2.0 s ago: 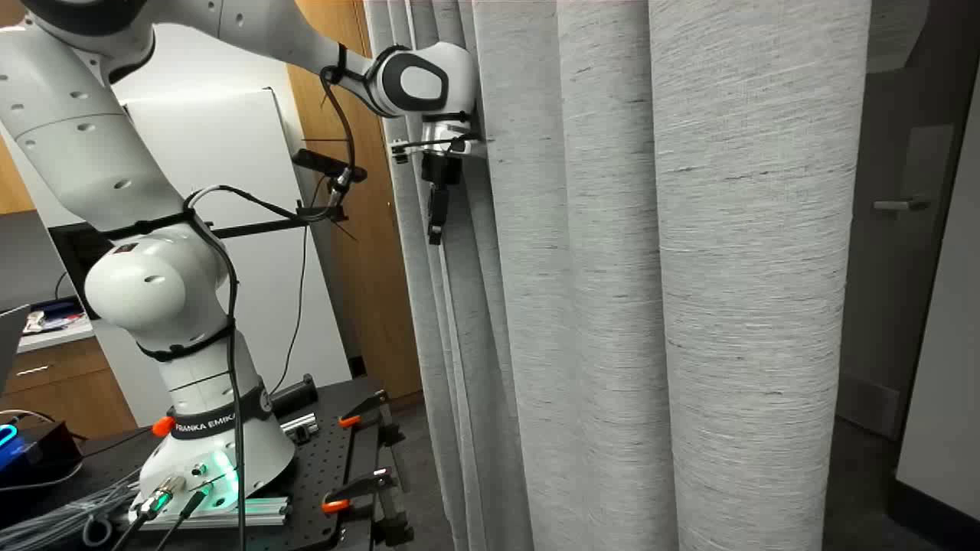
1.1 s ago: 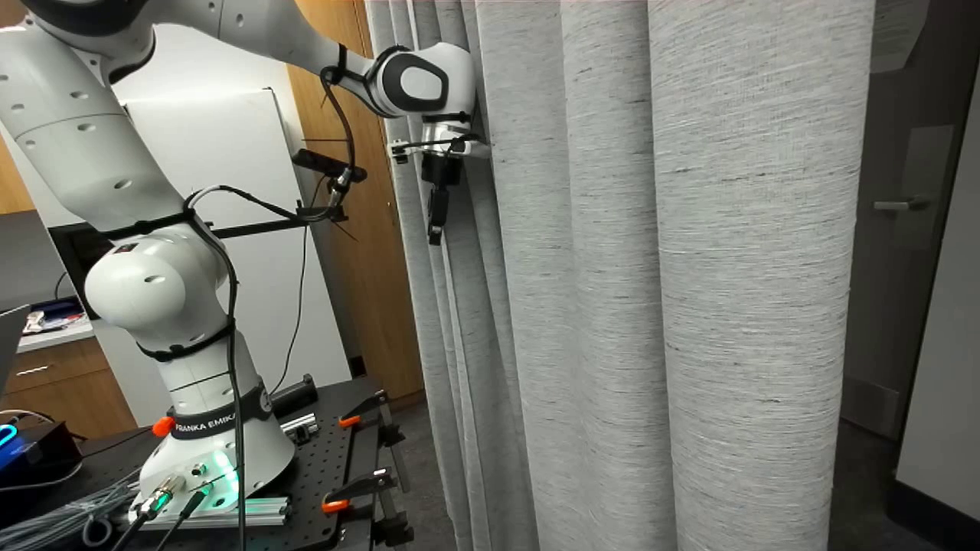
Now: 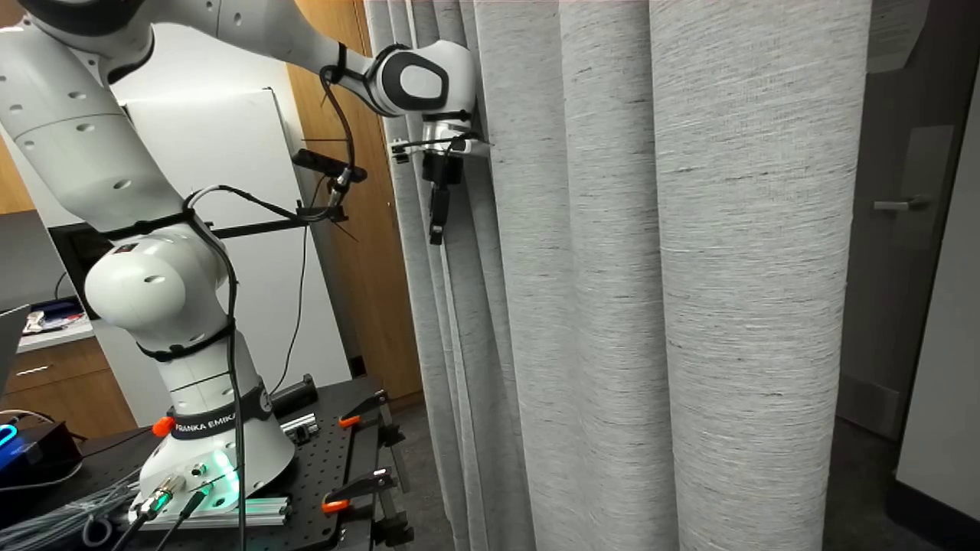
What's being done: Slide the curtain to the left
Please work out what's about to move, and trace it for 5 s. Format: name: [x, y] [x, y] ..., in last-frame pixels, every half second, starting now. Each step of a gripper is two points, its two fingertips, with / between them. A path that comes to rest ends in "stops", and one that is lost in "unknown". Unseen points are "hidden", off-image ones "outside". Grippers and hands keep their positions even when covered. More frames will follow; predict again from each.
gripper: [436, 244]/[435, 236] [426, 238]/[433, 232] [412, 228]/[429, 226] [397, 213]/[425, 211] [398, 214]/[424, 212] [398, 191]/[419, 199] [442, 164]/[441, 182] [476, 141]/[464, 159] [477, 140]/[465, 158] [501, 108]/[486, 129] [517, 101]/[500, 121]

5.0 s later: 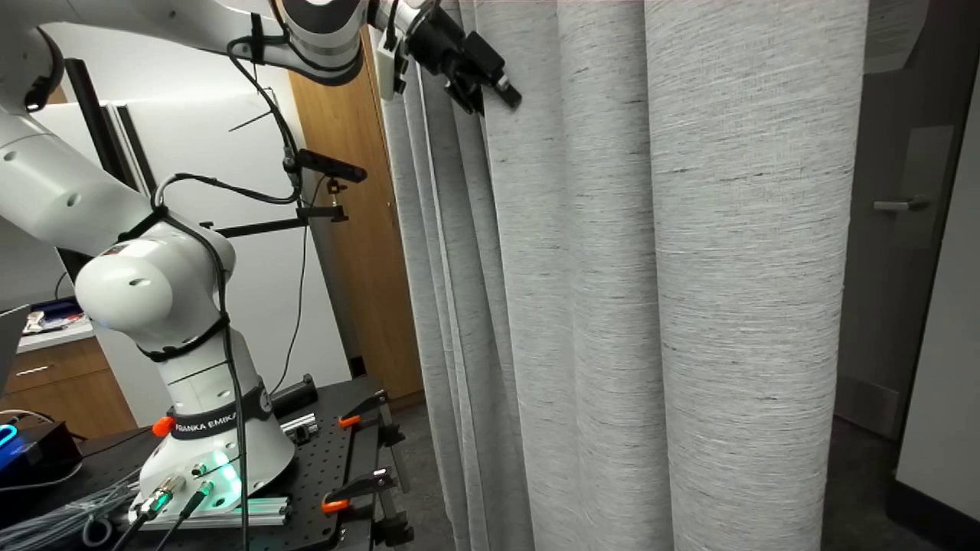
gray curtain: [629, 266] [629, 266] [629, 266] [614, 267] [599, 267] [586, 268] [585, 267] [584, 267] [593, 266] [612, 266] [628, 266]
gripper: [517, 101]/[500, 121] [518, 113]/[511, 121] [521, 120]/[521, 121] [532, 122]/[532, 122] [530, 118]/[530, 118] [510, 118]/[510, 118] [491, 128]/[490, 129] [482, 127]/[481, 127] [475, 127]/[474, 127] [495, 139]/[492, 142] [505, 195]/[484, 205]

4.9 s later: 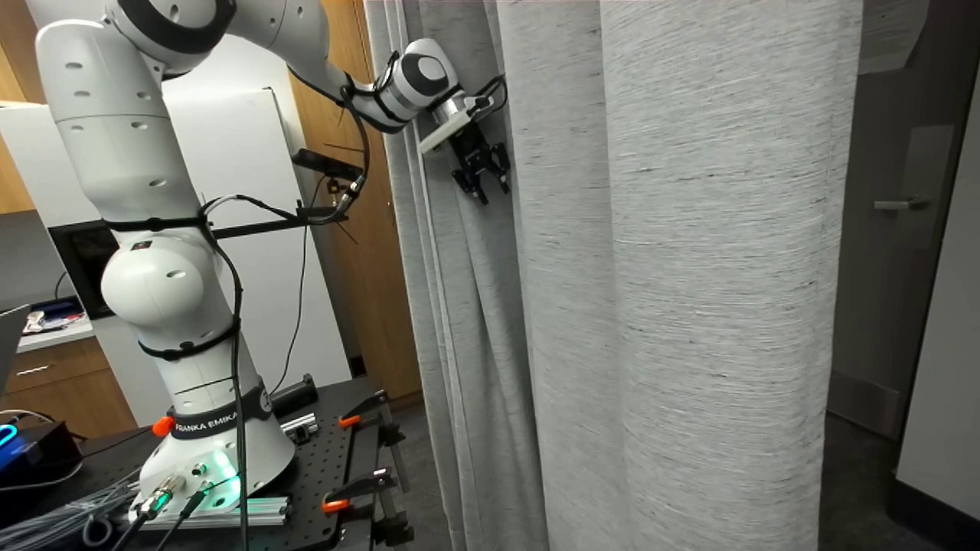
gripper: [507, 192]/[488, 202] [492, 192]/[464, 202] [465, 175]/[445, 182] [423, 134]/[419, 140] [357, 84]/[380, 92] [309, 28]/[348, 48] [314, 29]/[351, 49] [377, 55]/[396, 69] [513, 60]/[501, 74] [582, 34]/[554, 53] [623, 1]/[587, 25]

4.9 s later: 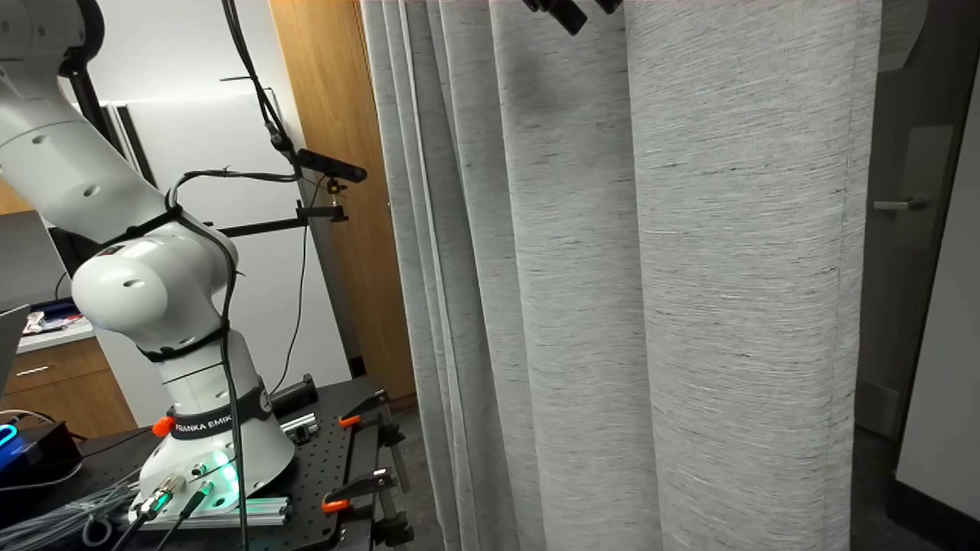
gray curtain: [632, 266] [630, 266] [643, 265] [654, 264] [637, 263] [574, 266] [504, 272] [465, 270] [440, 267] [434, 263] [446, 264]
gripper: [618, 5]/[582, 29] outside/[617, 4] outside outside outside [578, 20]/[577, 21] [465, 53]/[465, 54] [388, 60]/[387, 60] [333, 62]/[332, 63] [306, 57]/[306, 57] [296, 54]/[295, 55]

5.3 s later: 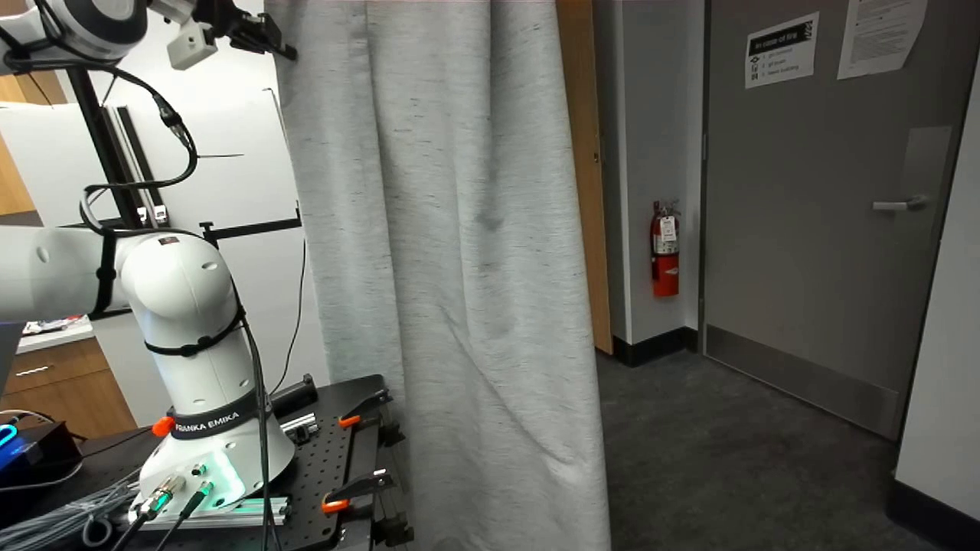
gray curtain: [453, 265] [449, 264] [446, 263] [446, 265] [447, 266] [483, 275] [507, 275] [539, 275] [573, 274] [522, 268] [488, 265]
gripper: [294, 54]/[293, 54] [294, 55]/[293, 55] [294, 55]/[293, 56] [294, 49]/[293, 50] [303, 48]/[294, 54] [315, 34]/[296, 48] [316, 33]/[295, 47] [316, 33]/[295, 47] [334, 47]/[315, 58] [387, 53]/[374, 59] [427, 46]/[420, 51]

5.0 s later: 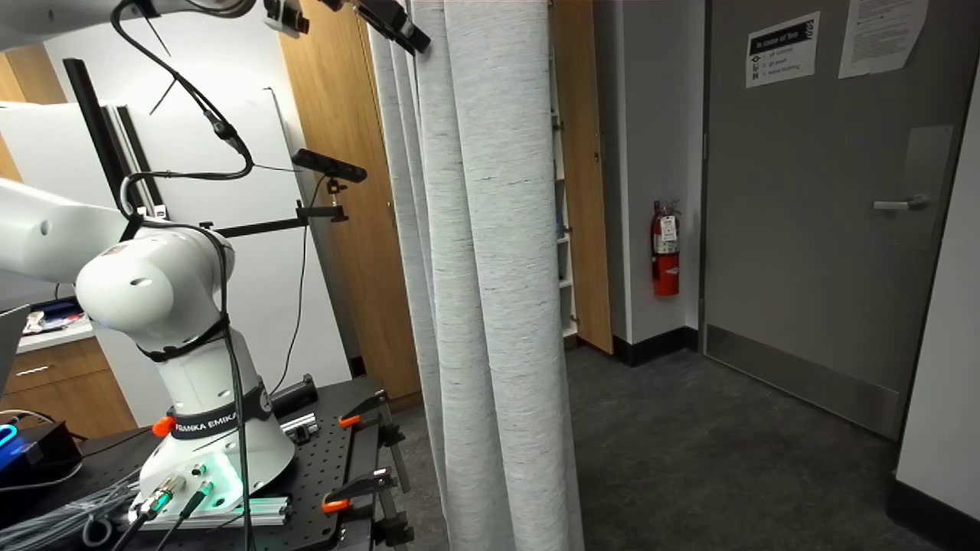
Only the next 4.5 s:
gray curtain: [488, 265] [494, 267] [525, 272] [524, 270] [523, 268] [521, 265] [524, 267] [530, 272] [525, 272] [519, 271]
gripper: [427, 46]/[420, 51] [428, 43]/[421, 49] [428, 45]/[421, 50] [452, 35]/[452, 43] outside/[502, 5] outside outside outside outside outside/[512, 5]

